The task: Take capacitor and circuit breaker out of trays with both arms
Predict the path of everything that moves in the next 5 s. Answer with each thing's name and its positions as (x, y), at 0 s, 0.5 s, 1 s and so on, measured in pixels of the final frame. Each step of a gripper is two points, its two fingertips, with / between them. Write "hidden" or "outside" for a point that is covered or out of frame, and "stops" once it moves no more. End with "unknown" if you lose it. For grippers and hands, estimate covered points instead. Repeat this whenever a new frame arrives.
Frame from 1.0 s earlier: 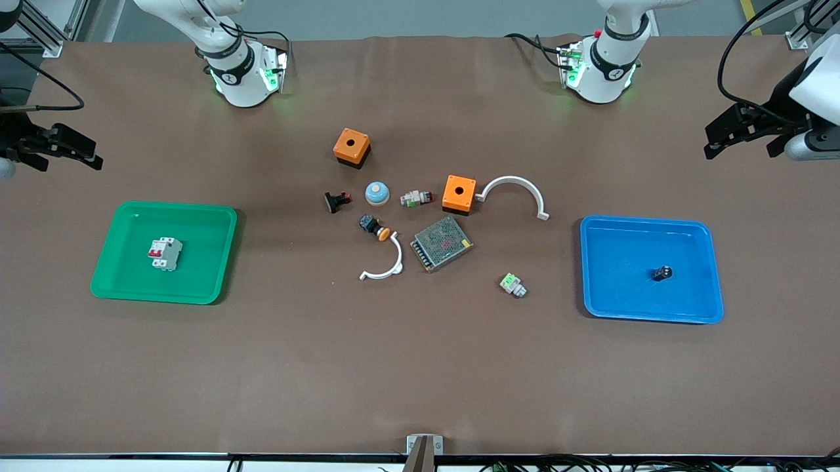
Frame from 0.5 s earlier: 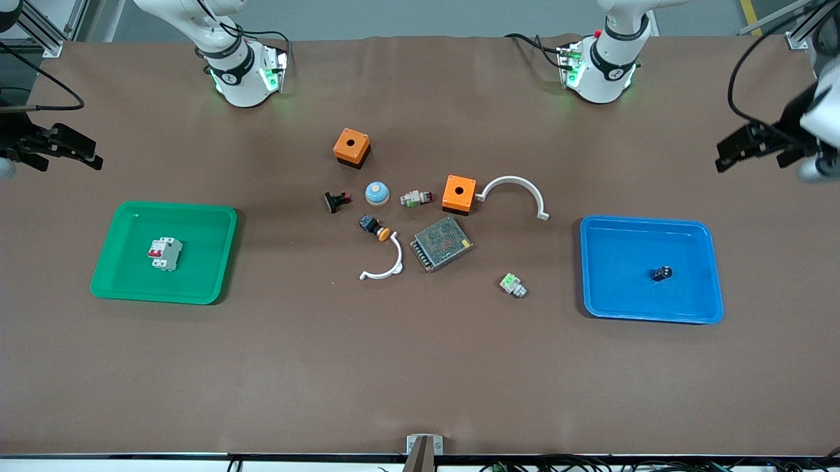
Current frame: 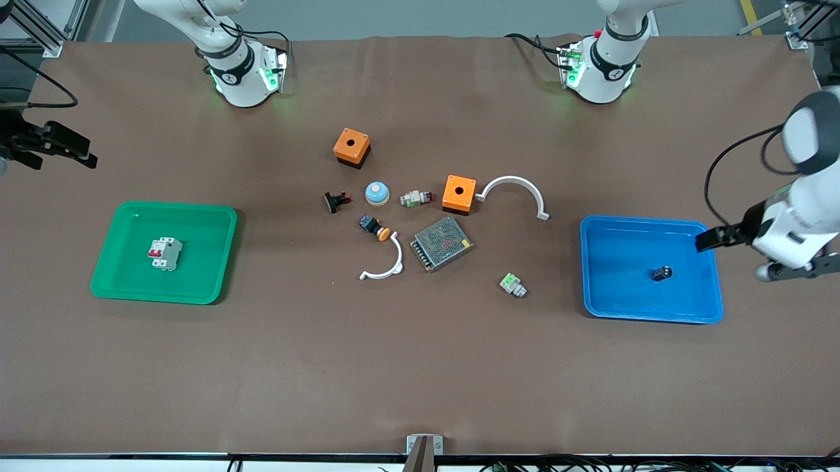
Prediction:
white and red circuit breaker: (164, 253) (164, 253) (164, 253) (164, 253) (164, 253) (162, 253) (219, 250) (305, 249) (339, 251) stops
small black capacitor: (661, 273) (661, 273) (661, 273) (658, 273) (650, 274) (602, 254) (543, 231) (506, 223) (500, 229) (505, 233) (512, 232)
robot's left gripper: (699, 249)/(743, 242) (665, 273)/(699, 266) (651, 272)/(679, 268) (653, 272)/(667, 270) (655, 278)/(667, 277) (596, 253)/(608, 249) (544, 227)/(555, 222) (507, 221)/(518, 215) (502, 229)/(512, 223) (504, 232)/(514, 226) (508, 253)/(533, 239)
robot's right gripper: (44, 166)/(95, 165) (59, 224)/(104, 227) (95, 251)/(132, 255) (141, 255)/(173, 260) (152, 253)/(179, 256) (161, 253)/(175, 254) (206, 249)/(221, 250) (311, 249)/(326, 250) (334, 249)/(348, 250) (338, 256)/(352, 257) (311, 264)/(346, 269)

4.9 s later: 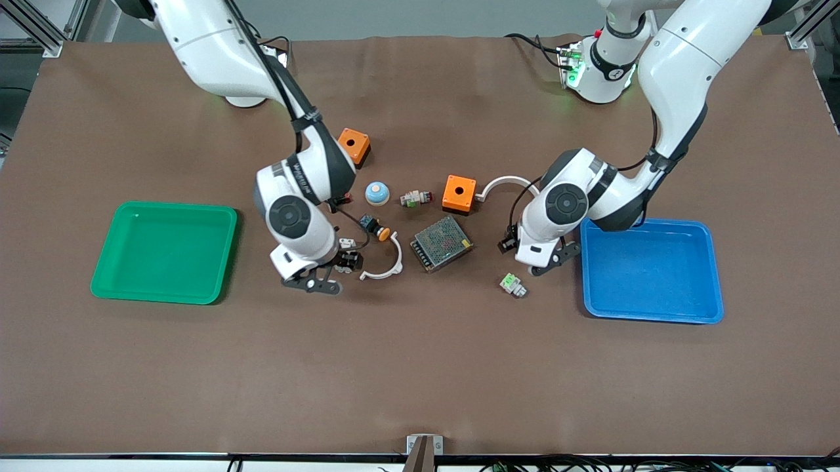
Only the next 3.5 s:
robot's left gripper: (507, 247)/(529, 235) (560, 287)/(597, 269) (637, 264)/(688, 256) (686, 222)/(744, 216) (741, 176)/(803, 171) (745, 160)/(808, 155) (707, 156)/(765, 154) (711, 153)/(767, 150)
robot's right gripper: (320, 262)/(351, 267) (227, 271)/(268, 272) (116, 249)/(162, 248) (61, 246)/(109, 249) (62, 229)/(110, 232) (61, 197)/(109, 199) (44, 179)/(94, 179) (35, 169)/(86, 170)

